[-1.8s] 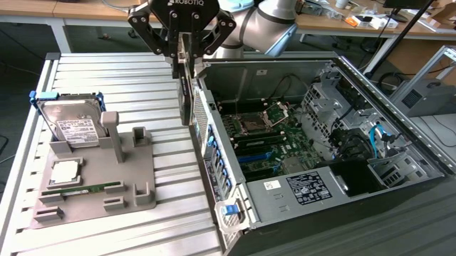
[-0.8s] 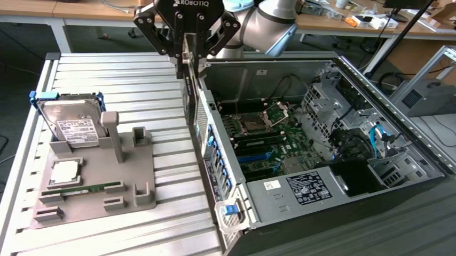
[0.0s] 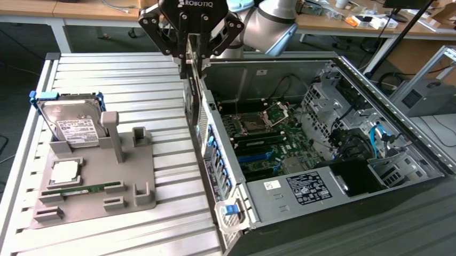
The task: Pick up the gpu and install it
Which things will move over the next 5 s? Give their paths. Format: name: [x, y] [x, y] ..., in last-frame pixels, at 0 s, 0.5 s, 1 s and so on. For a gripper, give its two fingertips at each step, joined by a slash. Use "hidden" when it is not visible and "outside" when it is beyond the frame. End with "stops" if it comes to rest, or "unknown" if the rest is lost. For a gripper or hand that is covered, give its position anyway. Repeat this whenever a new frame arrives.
black graphics card: [194, 87] [196, 87] [197, 87] [198, 87] [200, 88] [201, 88] [202, 88] [204, 88] [205, 88] stops
black Robotiq gripper: [184, 78]/[199, 78] [186, 78]/[201, 78] [187, 78]/[202, 78] [188, 78]/[203, 78] [190, 78]/[205, 78] [191, 78]/[206, 78] [193, 78]/[208, 78] [194, 78]/[209, 78] [195, 78]/[210, 78] stops

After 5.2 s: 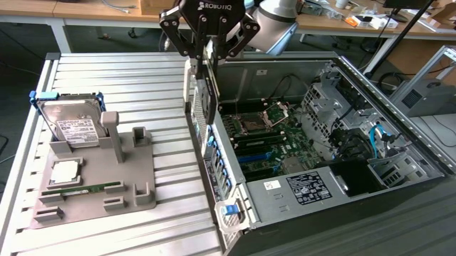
black graphics card: [209, 88] [210, 89] [212, 89] [213, 89] [214, 89] [215, 89] [217, 89] [218, 89] [219, 89] stops
black Robotiq gripper: [199, 79]/[214, 78] [201, 79]/[216, 78] [202, 79]/[217, 78] [204, 79]/[218, 78] [205, 79]/[219, 78] [206, 79]/[220, 78] [207, 79]/[222, 78] [209, 79]/[223, 78] [210, 79]/[224, 78] stops

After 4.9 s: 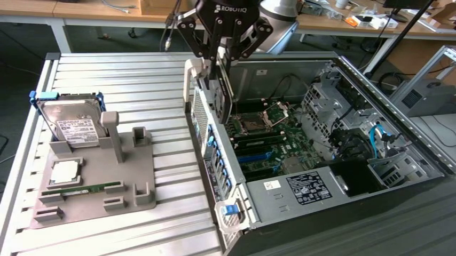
black graphics card: [222, 90] [223, 90] [225, 90] [226, 90] [227, 90] [228, 90] [230, 91] [231, 91] [233, 91] stops
black Robotiq gripper: [212, 80]/[227, 79] [214, 80]/[228, 79] [215, 80]/[230, 79] [216, 80]/[231, 79] [218, 80]/[232, 79] [219, 80]/[233, 79] [221, 80]/[235, 79] [222, 80]/[236, 79] [224, 80]/[238, 80] stops

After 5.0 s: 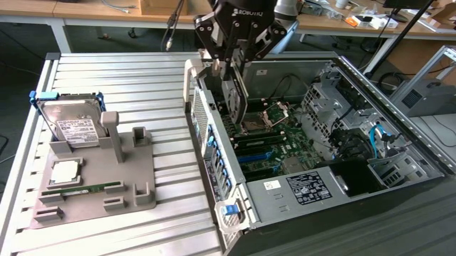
black Robotiq gripper: [227, 80]/[241, 80] [227, 80]/[242, 80] [228, 80]/[242, 80] [229, 80]/[243, 80] [230, 80]/[244, 80] [231, 80]/[245, 80] [232, 81]/[246, 80] [233, 81]/[248, 80] stops

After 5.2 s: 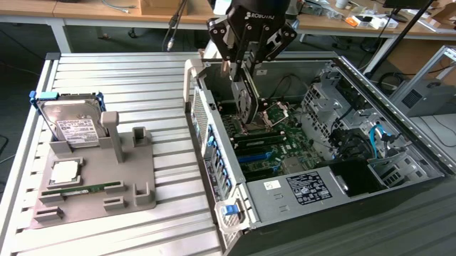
black graphics card: [245, 92] [246, 92] [248, 92] [249, 92] [250, 92] [252, 92] [253, 92] [255, 92] [256, 92] stops
black Robotiq gripper: [237, 81]/[251, 80] [238, 81]/[252, 80] [238, 81]/[253, 80] [240, 81]/[254, 81] [242, 82]/[256, 81] [243, 82]/[258, 81] [245, 82]/[259, 81] [246, 82]/[260, 81] stops

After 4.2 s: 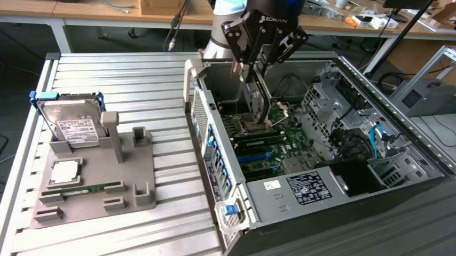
black graphics card: [256, 92] [258, 92] [259, 92] [260, 92] [261, 93] [263, 93] [264, 93] [265, 93] [267, 94] stops
black Robotiq gripper: [248, 82]/[262, 82] [249, 82]/[263, 82] [250, 82]/[264, 82] [251, 82]/[265, 82] [252, 83]/[266, 82] [254, 83]/[268, 82] [255, 83]/[269, 82] [257, 83]/[270, 83] [258, 84]/[272, 83] stops

